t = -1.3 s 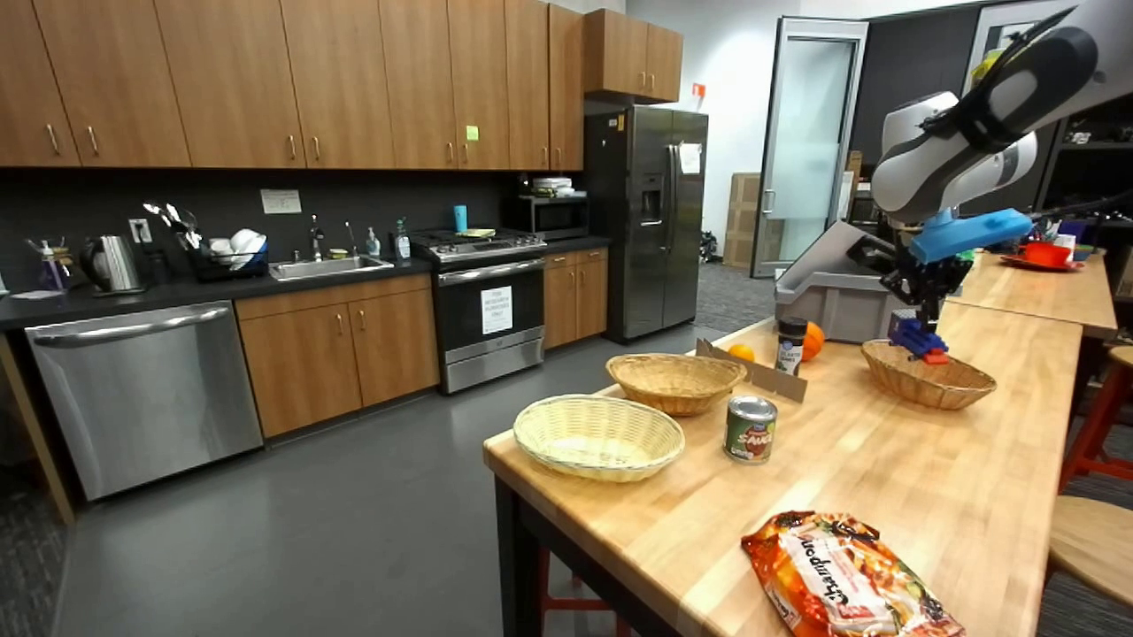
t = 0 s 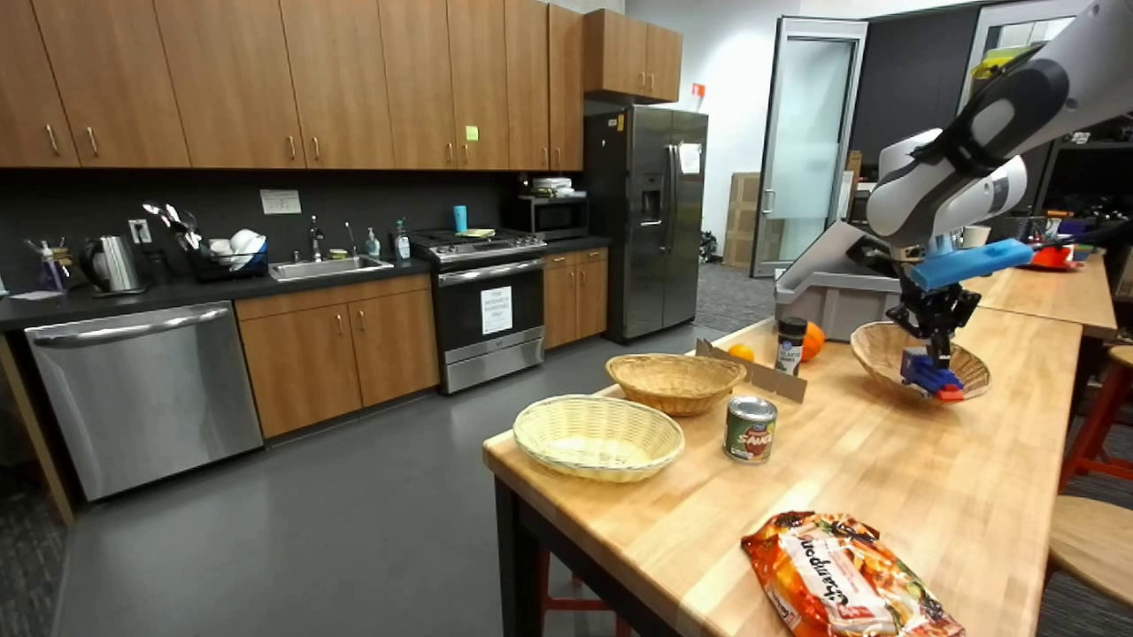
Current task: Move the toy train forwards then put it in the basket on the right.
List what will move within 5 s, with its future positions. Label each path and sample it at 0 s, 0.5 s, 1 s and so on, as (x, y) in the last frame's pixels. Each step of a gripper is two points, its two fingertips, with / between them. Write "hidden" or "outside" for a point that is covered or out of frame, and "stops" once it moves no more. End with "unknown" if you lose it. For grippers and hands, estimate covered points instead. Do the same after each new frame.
gripper: (944, 354)/(936, 356) (936, 355)/(929, 356) (930, 349)/(923, 351) (928, 346)/(921, 348) (931, 346)/(918, 349) (945, 339)/(904, 349) (949, 334)/(895, 347) (942, 338)/(888, 350) (942, 364)/(885, 377) stops

